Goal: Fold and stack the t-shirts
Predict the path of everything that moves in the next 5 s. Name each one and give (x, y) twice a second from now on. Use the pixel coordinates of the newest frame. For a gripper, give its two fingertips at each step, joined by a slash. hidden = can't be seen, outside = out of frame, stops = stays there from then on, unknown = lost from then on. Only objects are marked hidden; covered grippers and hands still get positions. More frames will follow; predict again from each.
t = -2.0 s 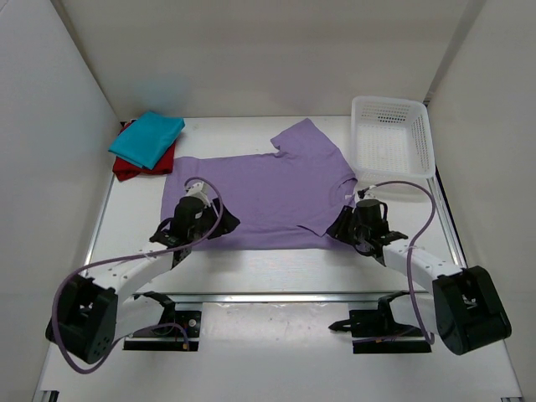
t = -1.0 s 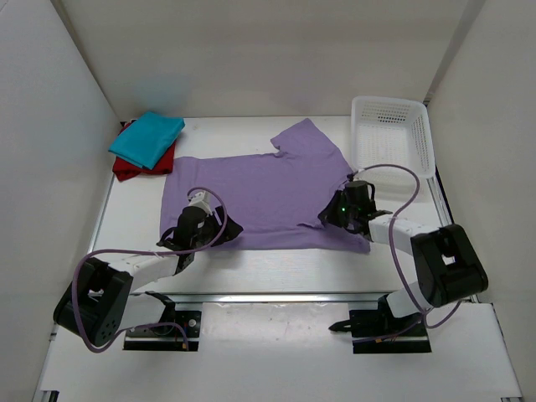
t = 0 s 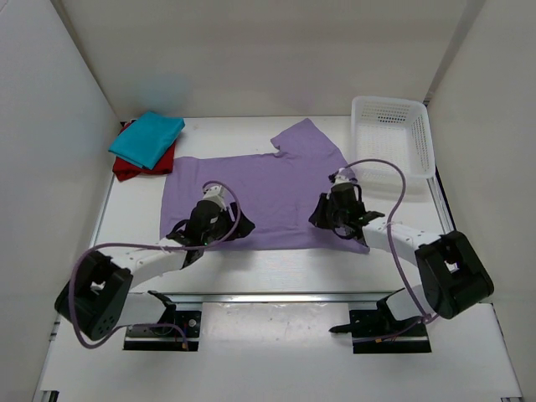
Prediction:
purple t-shirt: (268, 195) (268, 203) (267, 210) (267, 216) stops
robot's left gripper: (237, 228)/(254, 225) (237, 246)/(249, 245) (217, 213)/(224, 211) (170, 189)/(176, 183) (165, 181)/(173, 174) (166, 179)/(174, 174) (167, 182)/(167, 182) (168, 173)/(168, 173) (170, 174)/(170, 174) stops
robot's right gripper: (309, 219)/(309, 219) (308, 245)/(308, 245) (310, 229)/(310, 229) (294, 234)/(294, 234) (295, 236)/(295, 236) (298, 219)/(298, 219) (307, 197)/(308, 197) (307, 152)/(312, 153) (305, 134)/(315, 135) (308, 137)/(314, 138) (304, 138)/(304, 138)

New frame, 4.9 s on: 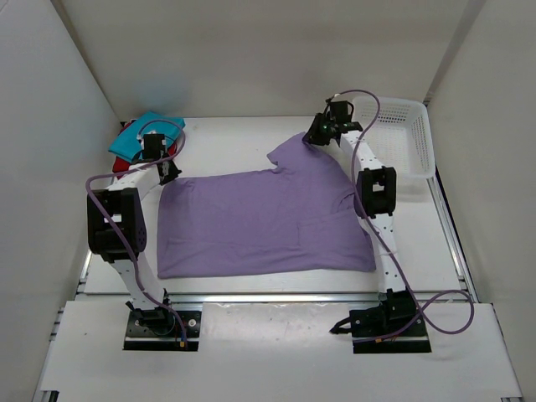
purple t-shirt: (267, 216) (267, 216) (264, 221) (262, 225) (262, 231) (265, 236) stops
robot's left gripper: (173, 176)/(173, 176) (171, 177)/(171, 177) (166, 176)/(166, 176) (169, 182)/(169, 182) (157, 181)/(157, 181) (152, 203)/(152, 203) (147, 220)/(158, 211) (185, 222)/(197, 216) (199, 229)/(211, 224) (205, 230)/(216, 226) (219, 219)/(231, 215)
robot's right gripper: (304, 138)/(305, 139) (307, 136)/(307, 136) (303, 147)/(303, 147) (326, 172)/(326, 172) (339, 192)/(339, 192) (352, 233)/(352, 233) (354, 238)/(360, 240) (306, 246)/(308, 245) (300, 245)/(308, 243) (307, 256)/(307, 256) (318, 243)/(319, 243)

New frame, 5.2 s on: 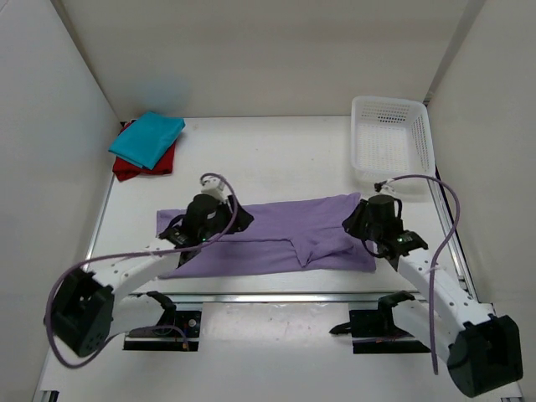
purple t-shirt: (265, 238) (265, 238) (265, 238) (265, 238) (266, 238) (267, 237) (267, 236) (266, 236) (249, 214) (239, 200) (239, 200)
robot's left gripper: (239, 218)/(253, 217) (291, 231)/(305, 234) (288, 228)/(302, 229) (285, 229)/(298, 230) (278, 248)/(291, 251) (276, 255)/(289, 259) (273, 257)/(286, 260) (264, 250)/(277, 251) (218, 220)/(233, 217) (206, 231)/(227, 226) (210, 225)/(228, 220)
robot's right gripper: (343, 223)/(344, 224) (338, 233)/(344, 235) (342, 235)/(343, 235) (348, 242)/(351, 244) (357, 210)/(363, 212) (355, 211)/(356, 211) (356, 196)/(361, 198) (345, 214)/(345, 214) (294, 192)/(294, 192) (263, 143)/(269, 143) (262, 238)/(270, 237)

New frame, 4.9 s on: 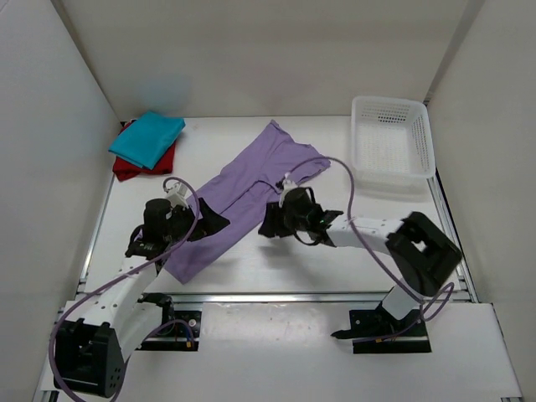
purple t-shirt: (239, 200) (239, 200) (272, 203) (276, 203) (277, 203) (279, 209) (284, 196) (287, 188) stops
robot's left gripper: (210, 227)/(228, 221) (208, 223)/(223, 218) (229, 228)/(235, 227) (217, 261)/(241, 264) (222, 271)/(235, 272) (229, 279)/(230, 279) (238, 238)/(238, 238) (252, 186)/(253, 186) (252, 180)/(256, 179) (247, 204)/(269, 201) (251, 227)/(255, 226)
robot's right gripper: (259, 230)/(267, 229) (245, 227)/(249, 227) (303, 211)/(305, 212) (301, 265)/(308, 265) (296, 284)/(301, 284) (293, 298)/(293, 298) (301, 250)/(301, 250) (322, 208)/(322, 208) (320, 192)/(321, 193) (306, 197)/(306, 197) (294, 234)/(294, 234)

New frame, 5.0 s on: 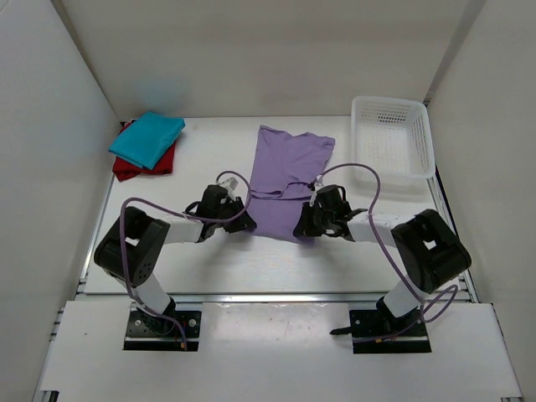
purple t-shirt: (287, 183) (276, 205) (276, 205) (274, 205) (274, 205) (274, 205) (274, 205) (272, 210) (274, 214) (276, 201) (279, 183)
robot's left gripper: (252, 226)/(256, 225) (238, 252)/(245, 251) (244, 248)/(254, 248) (238, 251)/(248, 249) (225, 251)/(239, 248) (224, 251)/(247, 250) (231, 255)/(240, 255) (236, 259)/(236, 259) (228, 278)/(228, 278) (238, 188)/(238, 188) (236, 155)/(244, 152)
robot's right gripper: (294, 233)/(294, 233) (297, 251)/(297, 251) (272, 230)/(272, 230) (270, 198)/(270, 198) (261, 208)/(261, 208) (290, 238)/(298, 236) (306, 260)/(315, 260) (305, 263)/(305, 263) (304, 287)/(304, 287) (317, 190)/(317, 190) (315, 154)/(316, 154)

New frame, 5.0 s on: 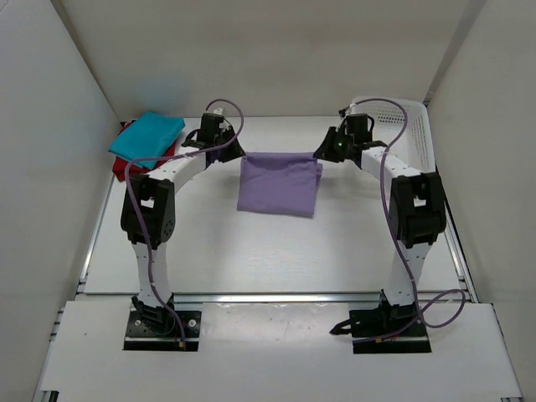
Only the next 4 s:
purple t-shirt: (279, 183) (279, 183) (272, 194) (267, 208) (266, 209) (242, 160) (213, 113) (157, 131) (157, 131)
robot's left gripper: (236, 155)/(244, 152) (248, 169)/(269, 163) (247, 212)/(265, 207) (222, 219)/(241, 212) (227, 224)/(241, 218) (251, 192)/(252, 192) (194, 93)/(194, 93) (130, 192)/(139, 169) (184, 182)/(203, 167)
robot's right gripper: (315, 154)/(316, 154) (305, 168)/(305, 168) (304, 207)/(304, 207) (302, 209)/(304, 209) (302, 214)/(303, 214) (306, 225)/(307, 224) (310, 224)/(311, 223) (303, 234)/(305, 234) (293, 245)/(313, 241)

